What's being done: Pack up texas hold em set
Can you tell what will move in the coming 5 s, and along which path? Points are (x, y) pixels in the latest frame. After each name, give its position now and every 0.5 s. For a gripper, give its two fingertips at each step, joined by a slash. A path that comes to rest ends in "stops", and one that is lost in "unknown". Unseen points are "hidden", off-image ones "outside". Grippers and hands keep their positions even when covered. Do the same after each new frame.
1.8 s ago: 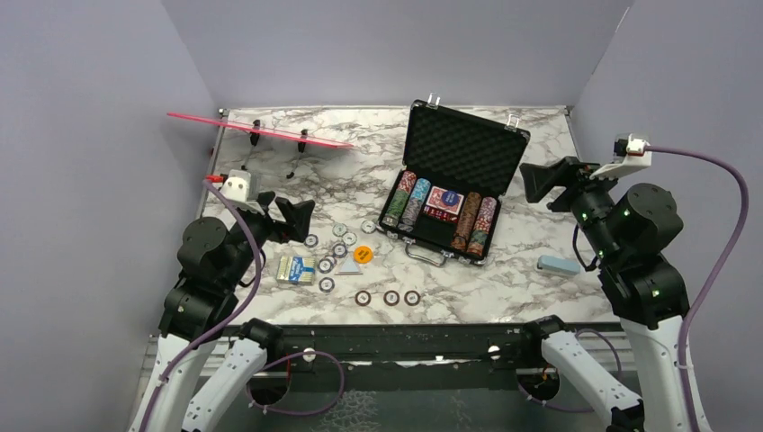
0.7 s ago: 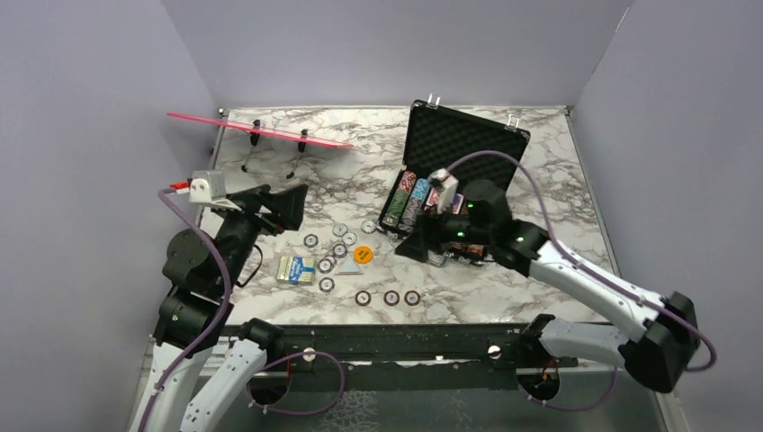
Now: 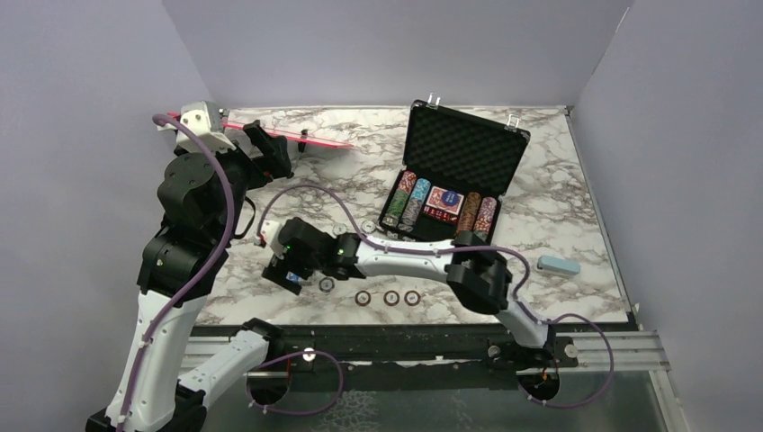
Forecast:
blue and yellow card box: (296, 270) (296, 270) hidden hidden (386, 210) (417, 197) (430, 216) (435, 225) stops
robot's left gripper: (239, 147)/(282, 137) (239, 151)/(283, 141) (246, 156)/(289, 147) (264, 161)/(305, 156) (317, 207)/(348, 205) (330, 205)/(359, 203) (342, 194)/(370, 196) (347, 186)/(375, 186) (341, 182)/(369, 182) stops
robot's right gripper: (282, 282)/(295, 250) (288, 288)/(299, 257) (296, 284)/(302, 263) (309, 269)/(318, 247) (381, 223)/(397, 208) (410, 206)/(424, 191) (424, 228)/(435, 212) (423, 234)/(437, 215) (422, 216)/(434, 209) (430, 234)/(438, 232) (429, 233)/(439, 230)

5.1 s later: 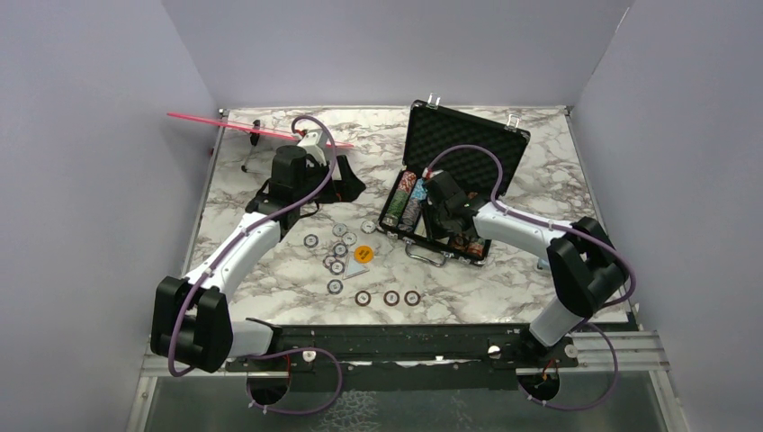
robot's left gripper: (336, 185)/(364, 185) (334, 184)/(363, 184) (333, 182)/(361, 182) (331, 181)/(360, 181) (329, 181)/(357, 180) (328, 181)/(356, 180) (312, 177)/(343, 174) (282, 174)/(316, 166) stops
robot's right gripper: (429, 233)/(440, 230) (431, 208)/(450, 206) (432, 198)/(457, 198) (435, 204)/(457, 203) (441, 200)/(456, 200) (439, 197)/(460, 196) (400, 223)/(421, 216) (355, 269)/(375, 256) (346, 281)/(366, 266) stops

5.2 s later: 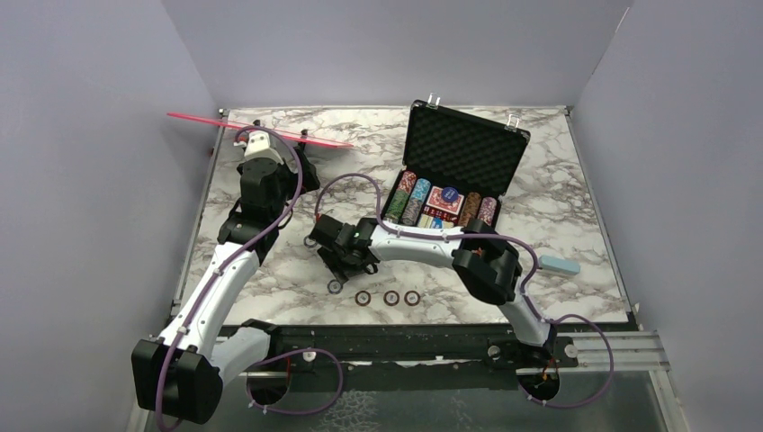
robot's right gripper: (345, 277)/(362, 263) (354, 274)/(371, 262) (394, 225)/(414, 219) (426, 224)/(446, 222) (420, 227)/(441, 226) (409, 223)/(434, 220) (363, 256)/(387, 246) (356, 256)/(377, 246) (357, 255)/(375, 247) (357, 254)/(371, 248) (370, 244)/(386, 238)

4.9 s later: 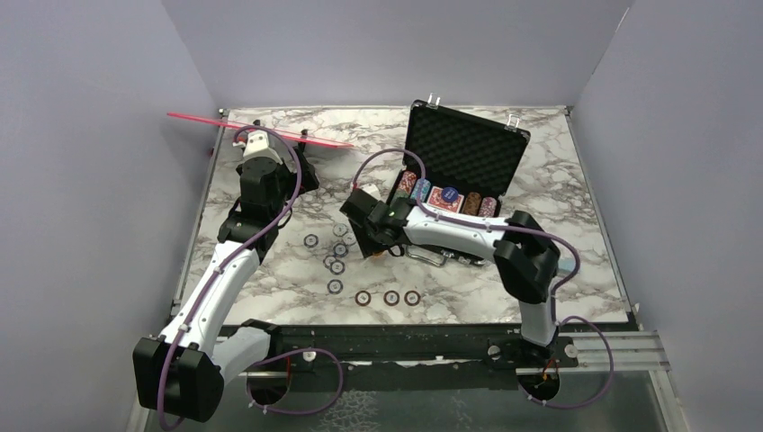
orange big blind button: (376, 248) hidden hidden (435, 228) stops
brown poker chip: (412, 297) (412, 297) (412, 297) (412, 297) (412, 297) (412, 297) (412, 297) (410, 298) (408, 298) (407, 296) (396, 289)
robot's right gripper: (368, 250)/(384, 243) (409, 229)/(426, 225) (429, 221)/(447, 220) (425, 226)/(447, 225) (421, 237)/(444, 234) (403, 296)/(425, 286) (406, 302)/(424, 293) (404, 300)/(417, 294) (400, 299)/(413, 292) (404, 297)/(416, 291) (385, 284)/(398, 278)

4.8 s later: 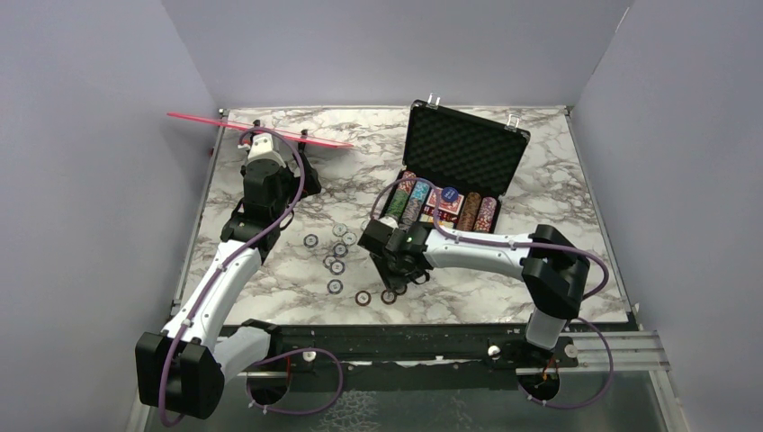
brown poker chip: (362, 297) (362, 297) (362, 297) (362, 297) (362, 297) (362, 297) (362, 297) (361, 299) (364, 294) (379, 291) (388, 290)
robot's right gripper: (392, 287)/(404, 281) (384, 292)/(397, 285) (378, 298)/(397, 287) (382, 296)/(397, 287) (379, 294)/(398, 282) (355, 301)/(373, 285) (358, 303)/(370, 292) (353, 305)/(364, 294) (359, 300)/(369, 290) (373, 289)/(385, 281) (381, 290)/(394, 281)

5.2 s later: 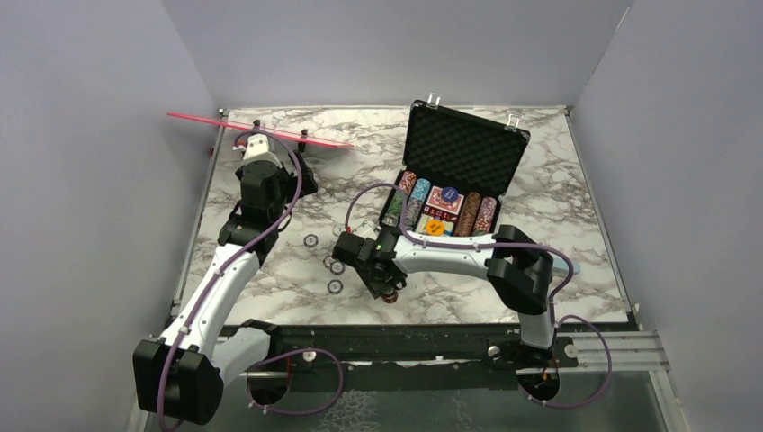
robot's left gripper: (275, 180)/(309, 170) (275, 180)/(309, 170) (275, 180)/(309, 170) (275, 180)/(309, 170) (275, 180)/(309, 170) (275, 180)/(309, 170) (275, 180)/(309, 170) (281, 179)/(315, 170) (357, 197)/(385, 202) (407, 241)/(426, 250) (413, 233)/(431, 238)
robot's right gripper: (381, 291)/(394, 282) (378, 283)/(396, 273) (386, 280)/(397, 274) (387, 284)/(398, 278) (379, 285)/(399, 274) (382, 297)/(399, 286) (385, 294)/(396, 288) (383, 266)/(395, 261) (420, 227)/(432, 228) (422, 220)/(432, 224) (425, 230)/(434, 234)

